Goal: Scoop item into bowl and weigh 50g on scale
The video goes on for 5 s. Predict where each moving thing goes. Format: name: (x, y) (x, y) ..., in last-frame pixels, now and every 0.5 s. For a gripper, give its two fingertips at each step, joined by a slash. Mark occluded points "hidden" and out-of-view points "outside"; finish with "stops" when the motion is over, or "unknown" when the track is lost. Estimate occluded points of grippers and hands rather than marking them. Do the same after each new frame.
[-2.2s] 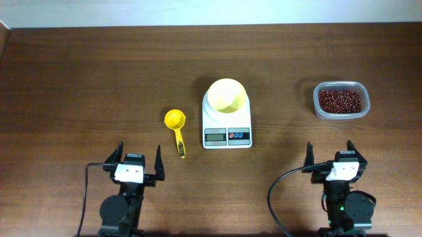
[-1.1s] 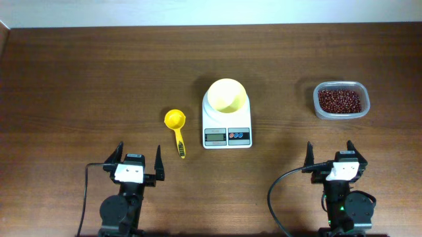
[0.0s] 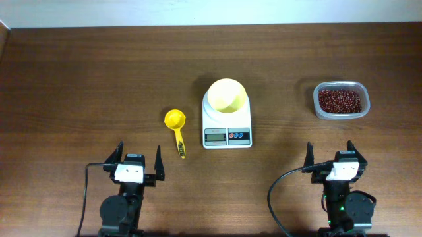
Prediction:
robot's left gripper: (123, 143)/(158, 146) (123, 143)/(158, 146) (123, 143)/(158, 146) (122, 144)/(158, 148) (124, 128)/(159, 132) (129, 125)/(162, 130) (132, 122)/(165, 128) (134, 122)/(167, 123) (141, 129)/(172, 125) (135, 115)/(166, 109) (142, 123)/(172, 118)

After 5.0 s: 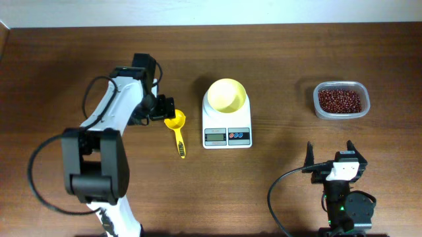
yellow measuring scoop: (177, 128) (177, 128) (175, 128) (172, 128) (169, 117) (166, 99) (167, 103) (167, 107) (172, 105) (176, 103) (180, 98)
robot's left gripper: (142, 123)/(172, 118) (147, 124)/(176, 120) (150, 127)/(177, 123) (161, 125)/(167, 124) (163, 123)/(163, 123) (153, 93)/(153, 93) (148, 96)/(148, 96) (154, 116)/(154, 116) (166, 116)/(166, 115) (166, 113)/(166, 113) (167, 109)/(167, 108)
robot's right gripper: (310, 143)/(348, 142) (310, 143)/(348, 142) (310, 143)/(348, 142) (310, 143)/(348, 142) (310, 143)/(348, 142) (310, 143)/(348, 142) (310, 143)/(348, 142) (310, 143)/(348, 142) (309, 140)/(348, 137) (300, 129)/(337, 120) (252, 101)/(260, 87)

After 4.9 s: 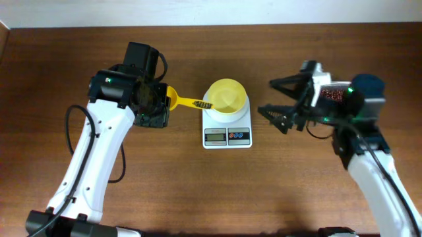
yellow measuring scoop: (180, 101) (194, 90) (218, 89) (228, 88) (227, 86) (227, 88) (228, 91) (238, 90) (259, 86) (293, 83) (293, 87)
robot's left gripper: (167, 111)/(167, 111) (182, 103)/(182, 103) (214, 100)/(214, 100) (216, 98)/(216, 98) (217, 97)/(217, 97) (216, 99)/(216, 98) (218, 118)/(220, 83) (192, 115)/(205, 82) (182, 115)/(206, 89) (205, 120)/(205, 120) (219, 127)/(219, 127)
robot's right gripper: (255, 107)/(266, 85) (232, 93)/(240, 98) (232, 91)/(239, 96) (234, 88)/(241, 91) (232, 84)/(237, 85) (232, 85)/(232, 85) (232, 87)/(232, 87) (235, 91)/(235, 91) (272, 80)/(272, 80) (298, 82)/(298, 82) (299, 85)/(299, 85)

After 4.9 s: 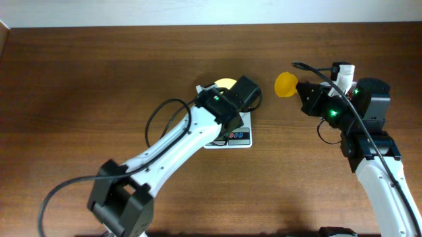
robot's left gripper: (219, 125)/(219, 125) (234, 127)/(234, 127) (232, 132)/(232, 132) stops

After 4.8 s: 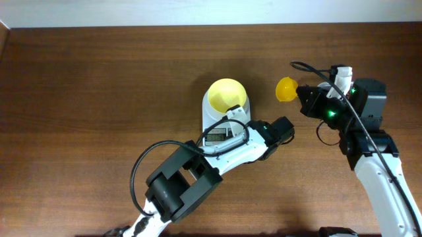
yellow measuring scoop: (293, 91) (293, 91) (293, 91) (294, 91) (294, 91) (295, 91) (296, 99) (300, 97) stops
robot's left gripper: (231, 134)/(231, 134) (231, 134)/(231, 134) (231, 135)/(231, 135) (231, 136)/(231, 136) (231, 136)/(231, 136) (219, 139)/(224, 137) (185, 126)/(221, 127) (207, 124)/(236, 143) stops
robot's right gripper: (299, 89)/(299, 89) (299, 89)/(299, 89) (299, 89)/(299, 89) (299, 89)/(299, 89) (299, 89)/(299, 89) (300, 89)/(300, 89) (299, 96)/(299, 96) (305, 93)/(305, 93) stops

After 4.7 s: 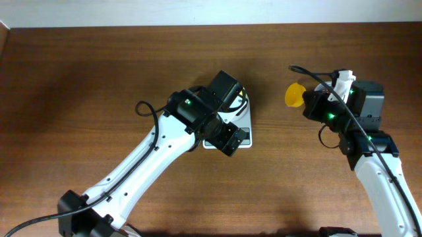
yellow measuring scoop: (301, 97) (300, 98) (298, 100) (298, 101) (300, 103) (303, 102) (304, 103) (311, 104) (315, 104) (317, 103) hidden
robot's left gripper: (207, 123)/(236, 143) (207, 123)/(236, 143) (207, 123)/(236, 143) (207, 123)/(236, 143) (207, 123)/(236, 143) (208, 122)/(236, 142) (201, 116)/(228, 137) (187, 121)/(211, 143) (184, 116)/(208, 139) stops
robot's right gripper: (306, 94)/(306, 94) (305, 95)/(306, 95) (303, 96)/(303, 96) (302, 98)/(302, 98) (303, 99)/(303, 99) (307, 99)/(307, 99) (308, 99)/(308, 99) (316, 101)/(316, 101) (316, 101)/(316, 101) (325, 96)/(325, 96) (365, 87)/(365, 87)

